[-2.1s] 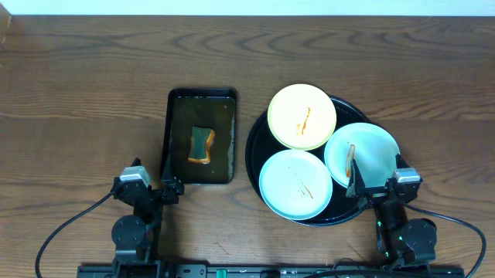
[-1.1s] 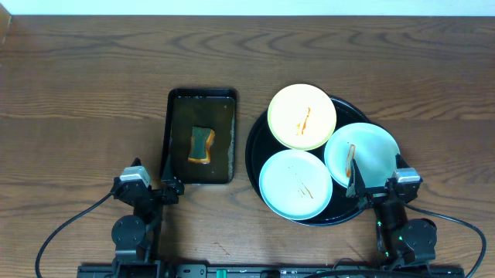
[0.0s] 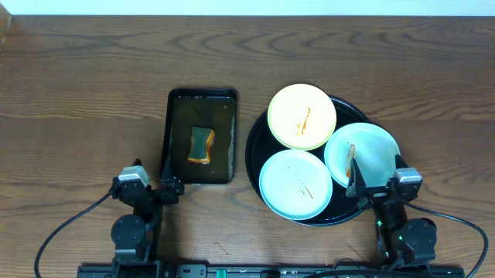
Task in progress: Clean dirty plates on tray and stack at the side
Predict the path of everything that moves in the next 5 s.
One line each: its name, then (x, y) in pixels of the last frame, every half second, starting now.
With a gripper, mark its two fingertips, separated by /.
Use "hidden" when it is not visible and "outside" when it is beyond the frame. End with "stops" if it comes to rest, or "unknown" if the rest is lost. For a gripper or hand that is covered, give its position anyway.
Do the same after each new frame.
robot's left gripper: (141, 160)/(171, 157) (140, 166)/(171, 159) (141, 160)/(173, 153) (148, 149)/(179, 142) (166, 144)/(194, 139) (175, 146)/(202, 142) (181, 147)/(208, 145) (183, 147)/(211, 146) (186, 142)/(211, 141) (197, 145)/(204, 144) (197, 139)/(198, 139)
robot's right gripper: (354, 161)/(394, 157) (346, 167)/(384, 164) (328, 179)/(361, 181) (328, 185)/(350, 191) (327, 187)/(342, 192) (325, 190)/(331, 192) (328, 189)/(329, 190) stops

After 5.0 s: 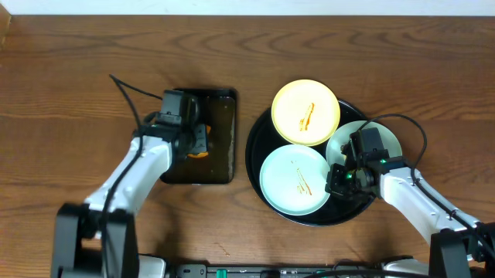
green and orange sponge: (199, 141) (199, 141) (203, 150) (209, 149) (214, 151) (229, 158) (238, 158) (239, 145) hidden hidden hidden
black rectangular water tray: (200, 136) (200, 136) (200, 136) (200, 136) (200, 136) (204, 138) (211, 141) stops
robot's left gripper: (197, 139)/(198, 139) (197, 141)/(198, 141) (203, 151)/(205, 150) (209, 147)/(211, 147) (219, 150)/(220, 150) (235, 159)/(237, 159) (242, 163)/(243, 163) (237, 147)/(238, 147) (235, 130)/(236, 130) (226, 106)/(228, 106) (221, 99)/(222, 99)

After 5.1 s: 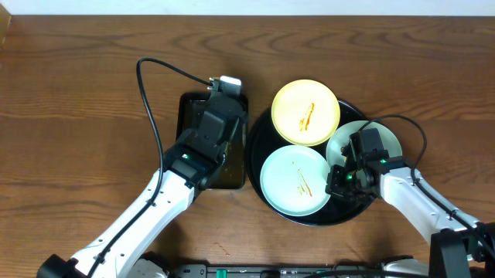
green and orange sponge: hidden hidden hidden hidden hidden hidden (242, 148) (280, 161) (304, 183) (310, 189) (313, 191)
robot's left gripper: (221, 98)/(222, 99) (220, 98)/(222, 99) (220, 99)/(222, 99) (218, 120)/(220, 121) (225, 143)/(226, 143) (226, 144)/(228, 144) (238, 149)/(240, 149) (282, 160)/(283, 160) (308, 186)/(310, 186) (312, 189)/(313, 190) (316, 192)/(317, 193)

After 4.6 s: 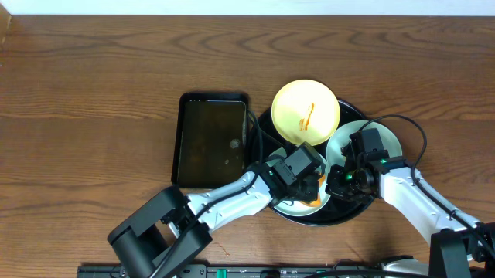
green and orange sponge: (311, 190) (313, 191) (314, 193) (306, 181) (295, 170) (271, 162) (246, 155) (227, 149) stops
light blue plate: (296, 180) (296, 180) (296, 180) (296, 180) (296, 180) (296, 180) (296, 179) (295, 178) (296, 171) (316, 156) (326, 149)
robot's left gripper: (313, 190)/(315, 190) (317, 192)/(318, 192) (316, 192)/(317, 192) (312, 186)/(313, 186) (298, 168)/(299, 169) (277, 152)/(278, 153) (239, 151)/(241, 151) (223, 146)/(224, 146) stops
robot's right gripper: (328, 190)/(328, 190) (328, 190)/(328, 190) (328, 190)/(328, 190) (328, 190)/(328, 190) (328, 192)/(328, 192) (328, 193)/(328, 193) (327, 192)/(329, 193) (325, 188)/(325, 188) (326, 176)/(326, 176) (353, 158)/(353, 158) (359, 143)/(359, 143)

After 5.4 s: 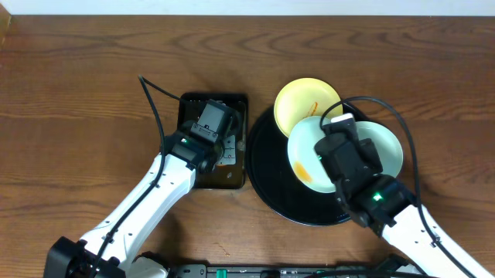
yellow plate: (309, 111) (309, 111) (309, 111) (309, 111) (309, 111) (309, 111) (309, 111) (309, 111) (309, 111) (309, 111) (298, 113)
light blue plate: (326, 154) (326, 154) (321, 152) (332, 136) (375, 128) (425, 137) (443, 141) (439, 142) (435, 143) stops
robot's right gripper: (351, 142)/(351, 142) (343, 137)/(343, 137) (345, 134)/(345, 134) (358, 128)/(358, 128) (440, 134)/(440, 134) (476, 161)/(476, 161) (468, 164)/(468, 164) (433, 151)/(440, 160) (393, 150)/(402, 155) (396, 159)/(402, 162) (391, 162)/(391, 162)

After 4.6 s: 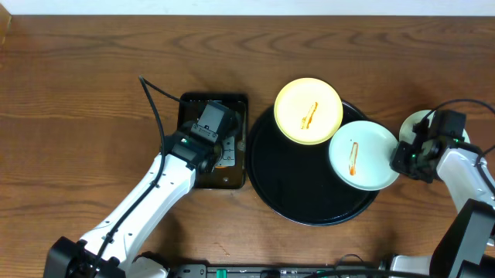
green and orange sponge: (224, 152) (224, 152) (225, 152) (274, 154) (312, 185) (312, 191) hidden hidden hidden (292, 171) (270, 163)
yellow plate: (309, 111) (295, 114) stops
light blue plate: (366, 155) (357, 152) (329, 172) (312, 181) stops
robot's left gripper: (220, 149)/(222, 149) (220, 149)/(222, 149) (223, 149)/(224, 149) (273, 155)/(274, 155) (310, 186)/(311, 186) (309, 190)/(310, 191) (299, 168)/(300, 168) (303, 159)/(305, 159) (308, 176)/(309, 177) (293, 171)/(294, 171) (274, 164)/(276, 165)
robot's right gripper: (394, 163)/(398, 165) (390, 162)/(390, 162) (363, 176)/(363, 176) (346, 184)/(346, 184) stops

